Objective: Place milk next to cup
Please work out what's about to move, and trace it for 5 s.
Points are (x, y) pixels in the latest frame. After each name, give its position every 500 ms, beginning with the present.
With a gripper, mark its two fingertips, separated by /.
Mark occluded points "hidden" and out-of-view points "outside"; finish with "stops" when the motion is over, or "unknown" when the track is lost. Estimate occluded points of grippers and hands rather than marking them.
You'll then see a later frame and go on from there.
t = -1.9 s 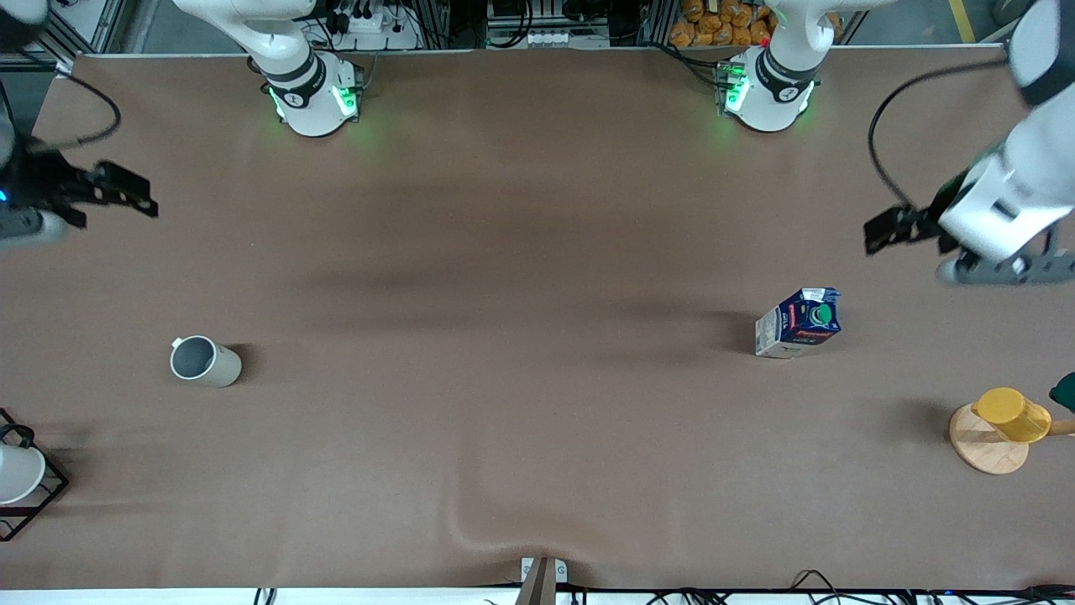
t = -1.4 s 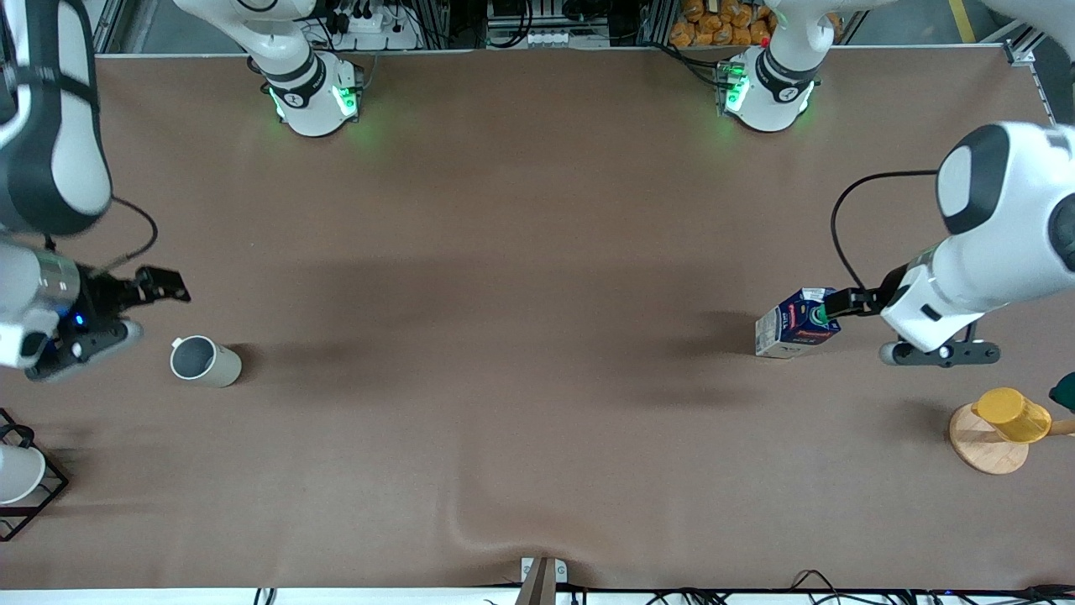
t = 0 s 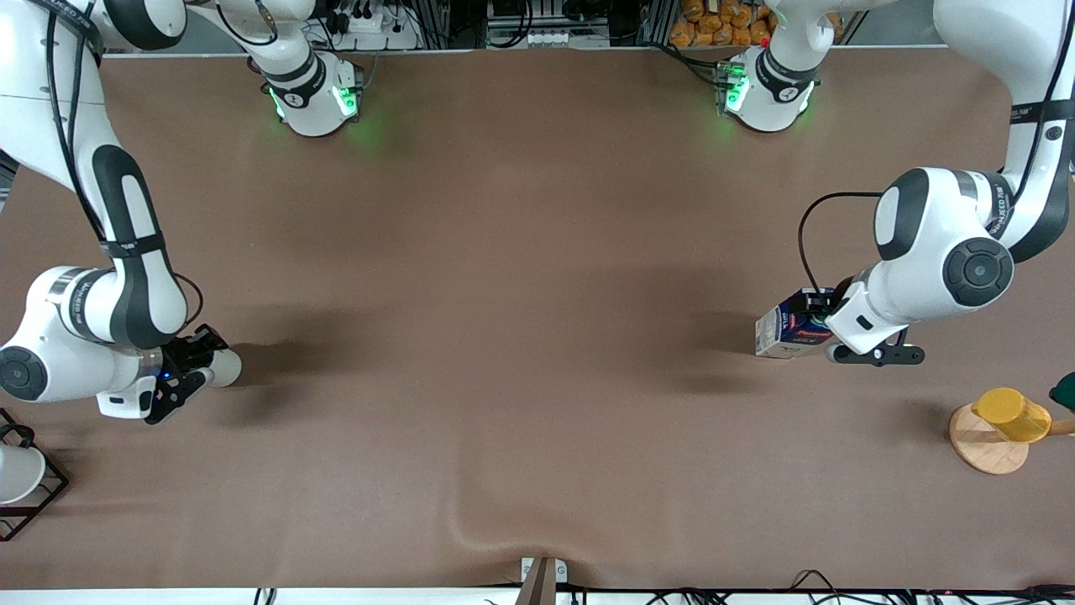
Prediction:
grey mug: (205, 361) (221, 371) (237, 380) (328, 366) (426, 351) (491, 337) (519, 325) stops
blue and white milk carton: (798, 323) (799, 324) (799, 326) (801, 329) (803, 328) (803, 316) (791, 303) (742, 287) (664, 268) (603, 265) (569, 274)
robot's left gripper: (796, 311)/(847, 312) (799, 315)/(841, 315) (802, 319)/(835, 319) (807, 320)/(831, 321) (810, 317)/(834, 318) (817, 298)/(843, 299) (807, 278)/(835, 281) (747, 259)/(775, 262) (665, 240)/(690, 241) (595, 239)/(619, 238) (556, 252)/(578, 250)
robot's right gripper: (205, 356)/(221, 343) (201, 364)/(203, 362) (225, 370)/(226, 368) (322, 347)/(323, 344) (428, 327)/(429, 325) (502, 316)/(503, 314) (518, 317)/(528, 300) (446, 342)/(479, 301) (302, 372)/(346, 334) (151, 315)/(210, 284) (91, 249)/(155, 232)

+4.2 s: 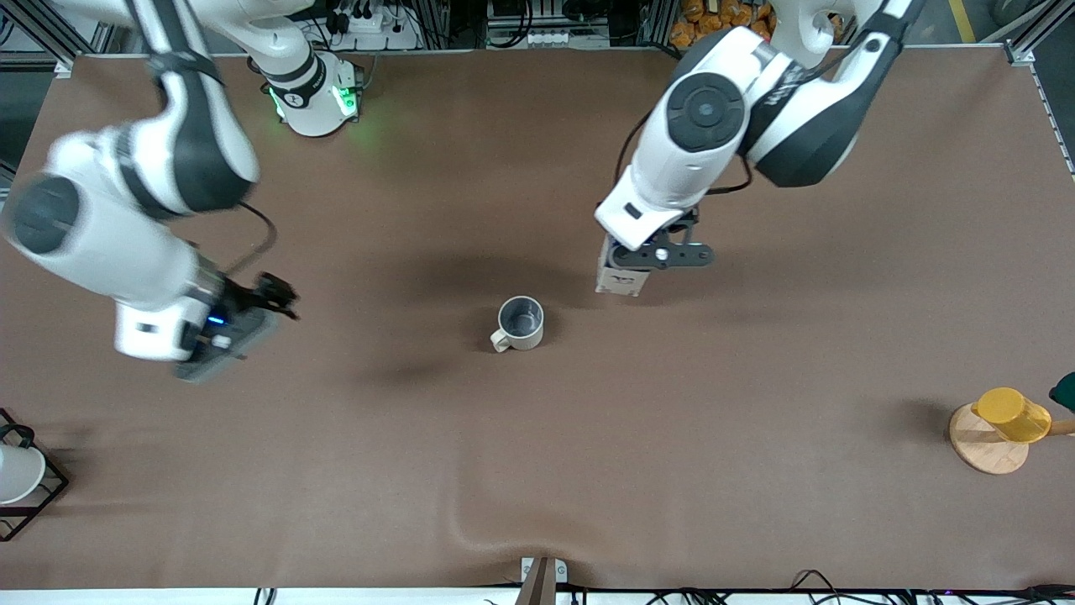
blue and white milk carton: (627, 261) (582, 268) (560, 280) (541, 281) (531, 276) (521, 272) stops
robot's left gripper: (623, 234)/(648, 234) (571, 244)/(594, 242) (545, 259)/(567, 257) (526, 256)/(547, 254) (513, 249)/(534, 248) (505, 249)/(526, 247) (502, 248)/(523, 245) (486, 252)/(534, 245) (557, 268)/(616, 258) (805, 288)/(876, 284) (857, 256)/(928, 255)
robot's right gripper: (241, 353)/(291, 317) (109, 280)/(172, 253) (92, 234)/(155, 227) (72, 226)/(139, 225) (74, 221)/(139, 223) (67, 217)/(133, 218) stops

